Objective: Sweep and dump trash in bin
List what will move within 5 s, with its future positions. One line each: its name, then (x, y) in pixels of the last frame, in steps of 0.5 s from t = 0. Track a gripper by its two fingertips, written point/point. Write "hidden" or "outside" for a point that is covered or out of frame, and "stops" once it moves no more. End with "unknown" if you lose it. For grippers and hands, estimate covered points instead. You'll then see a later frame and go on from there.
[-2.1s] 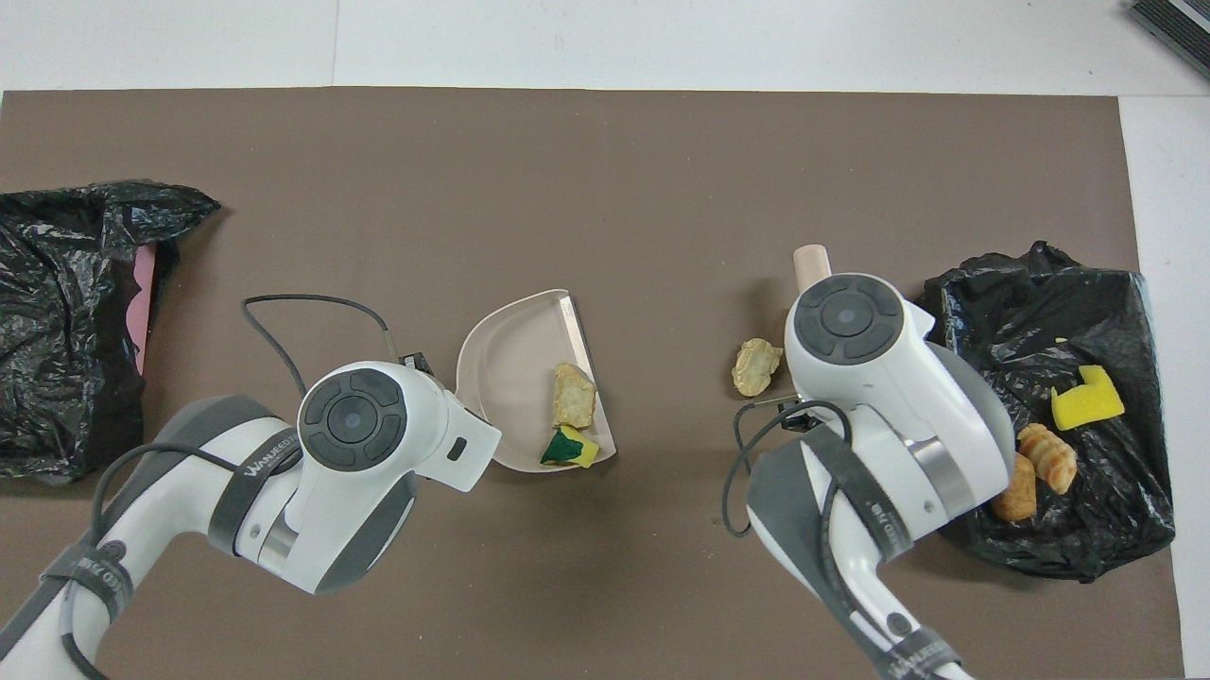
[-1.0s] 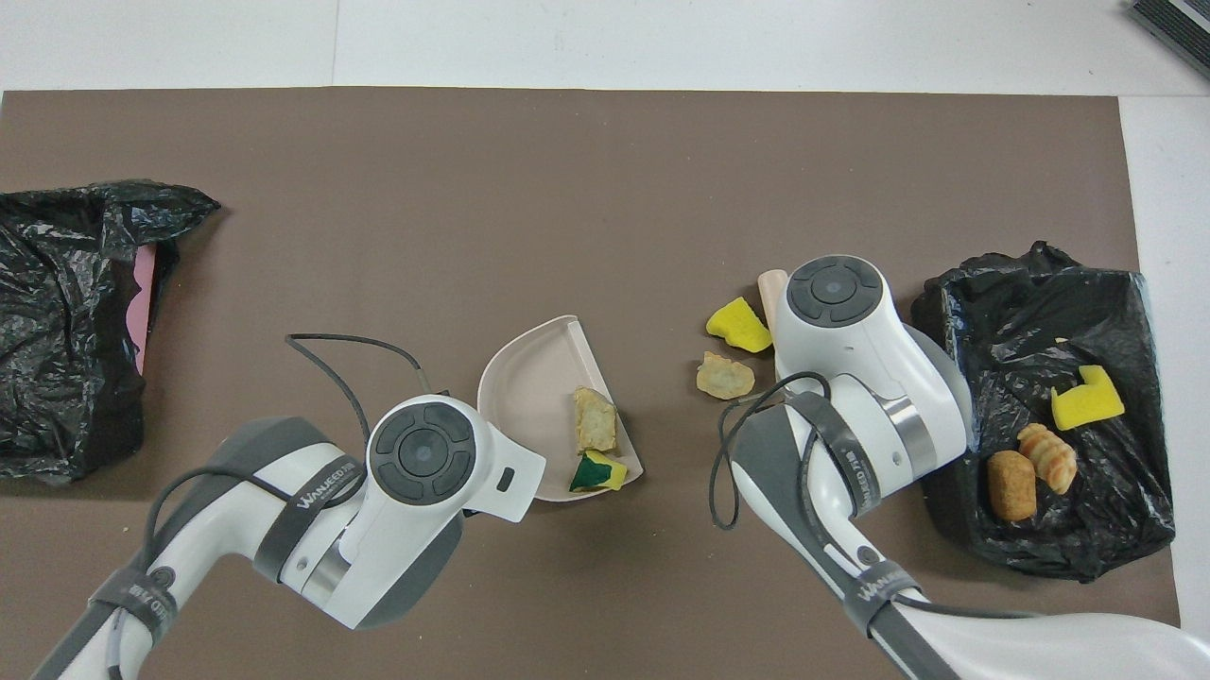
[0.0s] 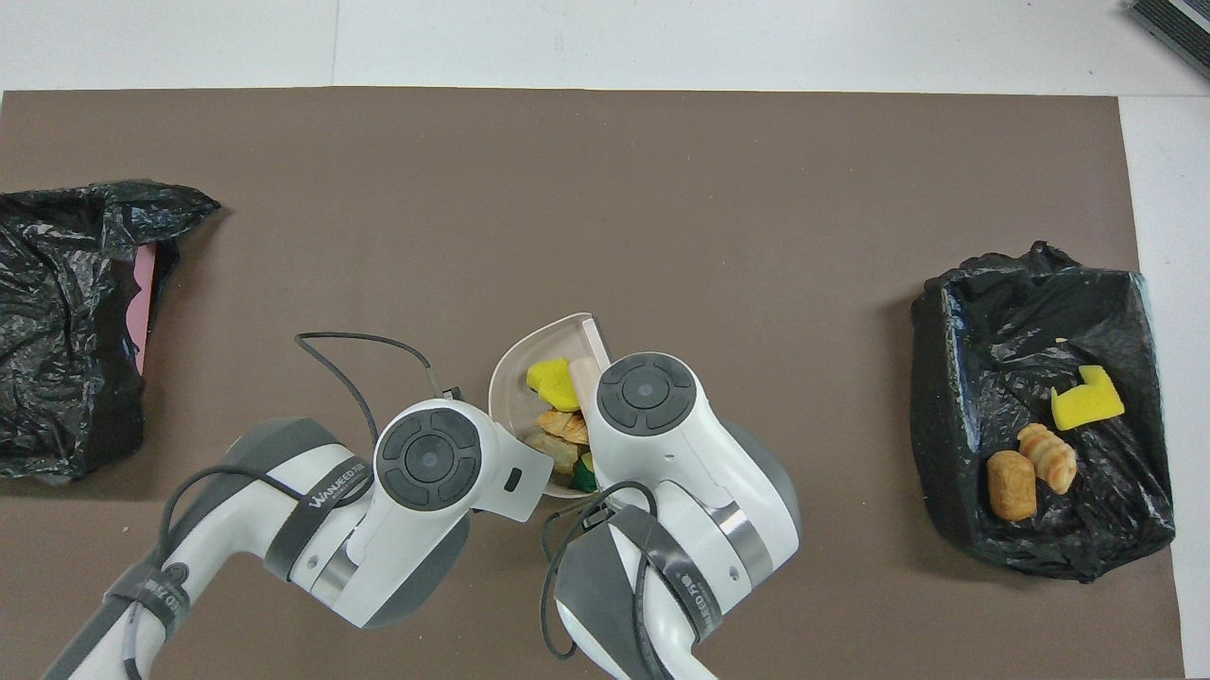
beige dustpan: (535, 414) (526, 382) (458, 340) (363, 308) (241, 286) (136, 281) (23, 297) hidden hidden hidden hidden
beige hand brush: (620, 419) (648, 427) (653, 473) (640, 530) (578, 565) (556, 579) stops
yellow sponge piece: (552, 382) (554, 318) (484, 281) (396, 243) (277, 221) (172, 216) (53, 232) hidden hidden (17, 230) (11, 236)
green and yellow sponge piece: (588, 470) (592, 435) (524, 400) (431, 370) (305, 355) (202, 353) (79, 372) hidden hidden (19, 393) (19, 393)
round tan food scrap: (565, 427) (584, 369) (511, 341) (421, 305) (298, 285) (194, 281) (76, 298) hidden hidden (55, 353) (55, 355)
oblong tan food scrap: (556, 455) (541, 414) (467, 380) (374, 348) (251, 327) (149, 323) (26, 340) hidden hidden (28, 280) (15, 285)
robot's left gripper: (477, 457)/(469, 434) (459, 427)/(451, 405) (406, 388)/(398, 366) (294, 354)/(288, 329) (147, 325)/(142, 298) (39, 323)/(34, 296) outside outside outside outside outside
robot's right gripper: (653, 520)/(633, 528) (691, 509)/(669, 516) (715, 545)/(693, 552) (684, 616)/(661, 619) (592, 652)/(570, 654) (572, 662)/(551, 663) (573, 662)/(552, 664) (575, 656)/(542, 658) (560, 591)/(506, 589) (680, 494)/(610, 485) (865, 414)/(775, 397)

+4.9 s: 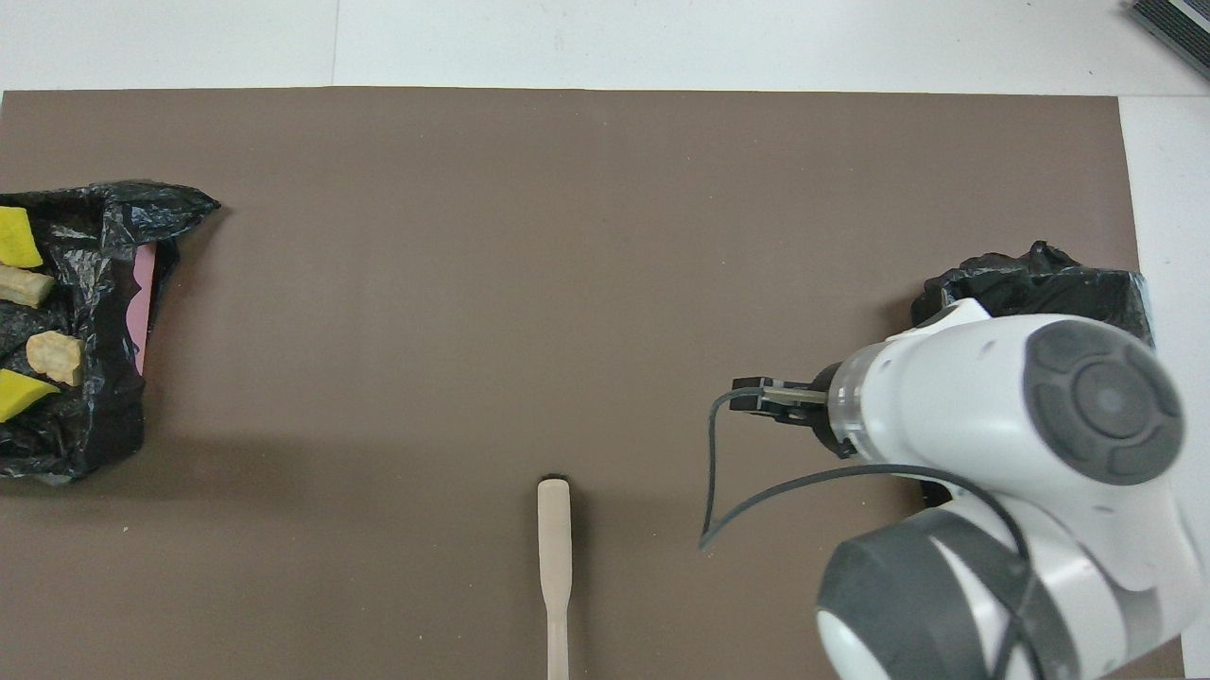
beige dustpan: hidden (15, 374) (171, 361) (299, 336) (429, 331) (513, 334) (527, 334) stops
robot's left gripper: outside outside (95, 425)/(67, 406) (247, 410)/(216, 401) (407, 394)/(379, 389) (519, 396)/(495, 392) (527, 383)/(482, 377) (433, 320)/(353, 323) (296, 270)/(212, 277) (190, 269)/(100, 272) (156, 291)/(57, 291)
robot's right gripper: (836, 418)/(749, 402) (989, 389)/(884, 379) (1065, 376)/(951, 369) (1097, 369)/(983, 366) (1114, 362)/(1000, 357) (1119, 363)/(1004, 357) (1128, 364)/(1014, 356) stops

